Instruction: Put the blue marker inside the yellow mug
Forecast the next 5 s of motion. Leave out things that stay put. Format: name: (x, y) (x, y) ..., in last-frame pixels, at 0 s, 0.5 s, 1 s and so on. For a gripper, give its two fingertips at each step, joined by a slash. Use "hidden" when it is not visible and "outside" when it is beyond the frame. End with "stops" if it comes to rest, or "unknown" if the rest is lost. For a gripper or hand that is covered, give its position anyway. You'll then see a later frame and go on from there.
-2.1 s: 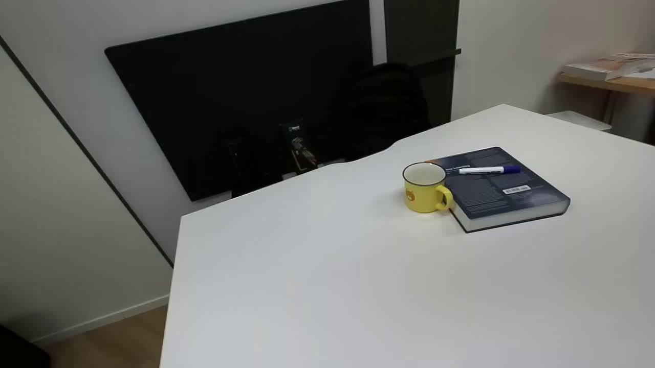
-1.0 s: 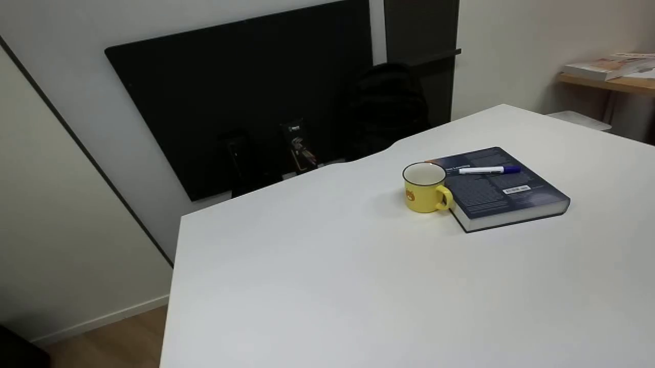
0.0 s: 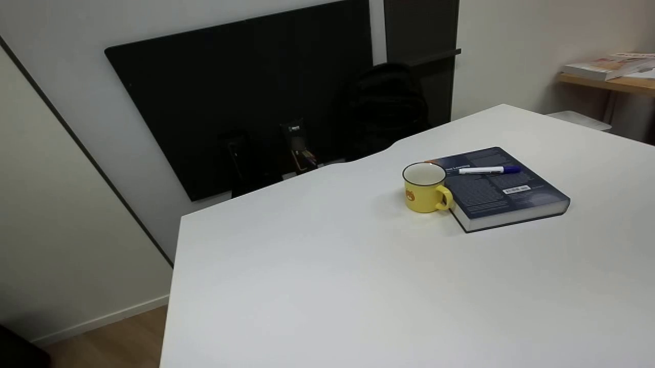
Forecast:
gripper: outside outside outside outside outside (625, 70)/outside (566, 85)/(593, 94) (559, 86)/(587, 94) (558, 88)/(586, 95) (531, 123)/(556, 134) (507, 144)/(528, 159)

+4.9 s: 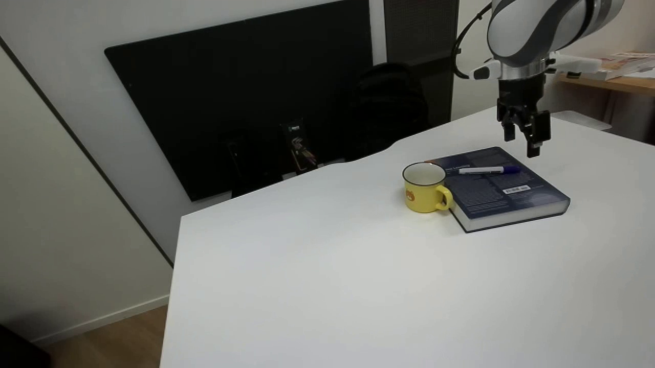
white marker with blue cap: (489, 170) (489, 170) (489, 170) (489, 170) (489, 170) (491, 170) (511, 164) (525, 145) (502, 128) (463, 118) (425, 108)
gripper: (511, 140)/(533, 155) (499, 148)/(515, 165) (483, 148)/(498, 166) (474, 163)/(487, 182) (465, 168)/(476, 187) (469, 173)/(474, 182) (489, 172)/(492, 177) (510, 149)/(514, 153) (479, 134)/(482, 137) (437, 114)/(441, 117) (402, 110)/(406, 111)

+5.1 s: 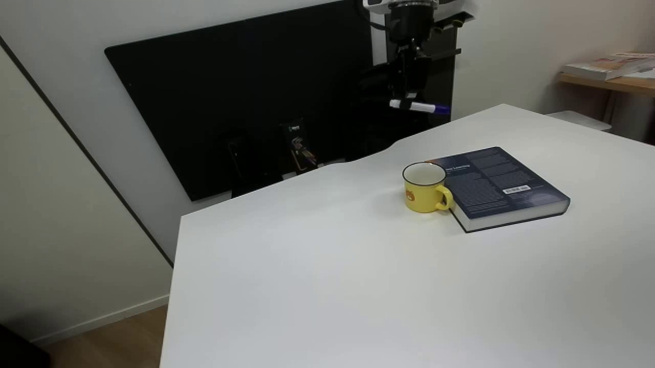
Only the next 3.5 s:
white marker with blue cap: (420, 106) (417, 136) (413, 152) (414, 160) (421, 171) (420, 175) (419, 178) (418, 181)
gripper: (400, 111)/(405, 112) (399, 138)/(407, 138) (399, 152)/(409, 152) (404, 159)/(415, 160) (410, 170)/(420, 172) (420, 168)/(431, 171) (416, 164)/(447, 170) (417, 137)/(457, 139)

